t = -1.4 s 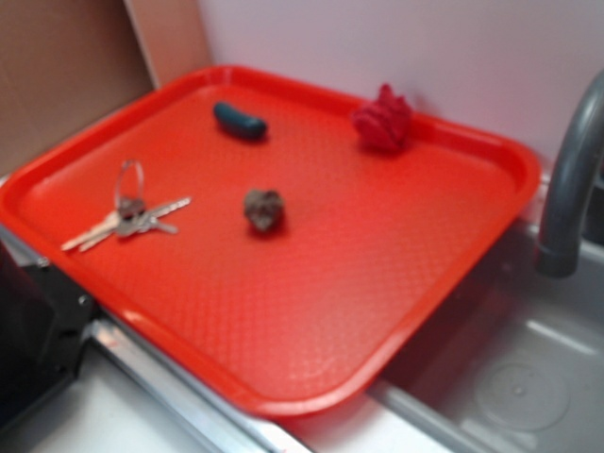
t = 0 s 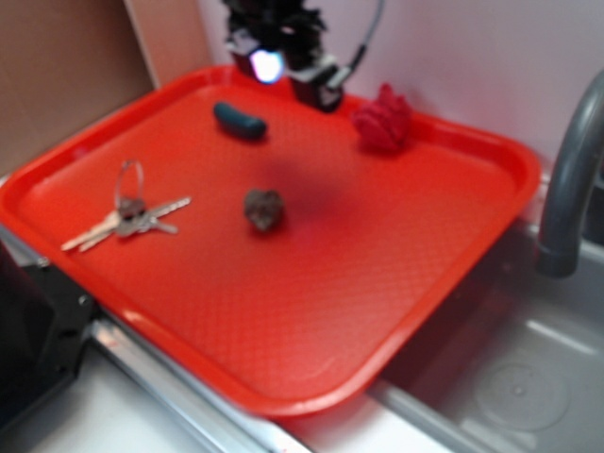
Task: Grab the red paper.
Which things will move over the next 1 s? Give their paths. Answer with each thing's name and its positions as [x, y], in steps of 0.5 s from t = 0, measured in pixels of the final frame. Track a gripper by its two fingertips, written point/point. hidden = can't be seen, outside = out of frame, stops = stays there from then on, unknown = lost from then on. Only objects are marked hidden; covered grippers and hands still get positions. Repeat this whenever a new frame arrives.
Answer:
black robot gripper: [259, 78]/[315, 107] [332, 115]/[387, 146] [374, 137]/[427, 168]

